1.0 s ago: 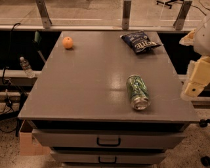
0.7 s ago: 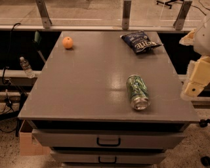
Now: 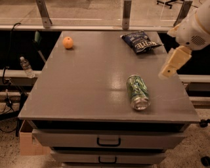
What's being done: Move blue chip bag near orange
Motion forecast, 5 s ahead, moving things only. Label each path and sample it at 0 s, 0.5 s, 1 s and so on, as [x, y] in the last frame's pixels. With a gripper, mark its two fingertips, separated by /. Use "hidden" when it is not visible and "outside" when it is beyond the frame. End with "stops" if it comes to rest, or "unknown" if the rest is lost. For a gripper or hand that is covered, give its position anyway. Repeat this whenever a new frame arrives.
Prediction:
blue chip bag: [140, 42] [140, 42] [140, 42] [140, 42] [137, 42] [137, 43] [130, 38] [124, 37] [112, 33] [100, 34] [88, 35]
robot gripper: [162, 77]/[168, 33] [145, 63]/[157, 29] [132, 54]/[148, 31] [130, 53]/[145, 34] [133, 51]/[138, 44] [136, 46]/[139, 41] [133, 36]/[136, 33] [127, 34]/[130, 31] [114, 31]/[116, 29] [101, 31]/[104, 29] [88, 32]/[91, 29]

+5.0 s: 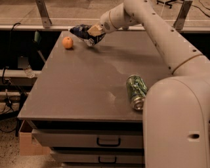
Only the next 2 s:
blue chip bag: [88, 35] [87, 37] [86, 40] [85, 40] [84, 40]
robot gripper: [88, 32]/[91, 29] [86, 36]/[89, 33] [85, 40]/[87, 36] [87, 42]/[93, 35] [90, 44]/[98, 33]

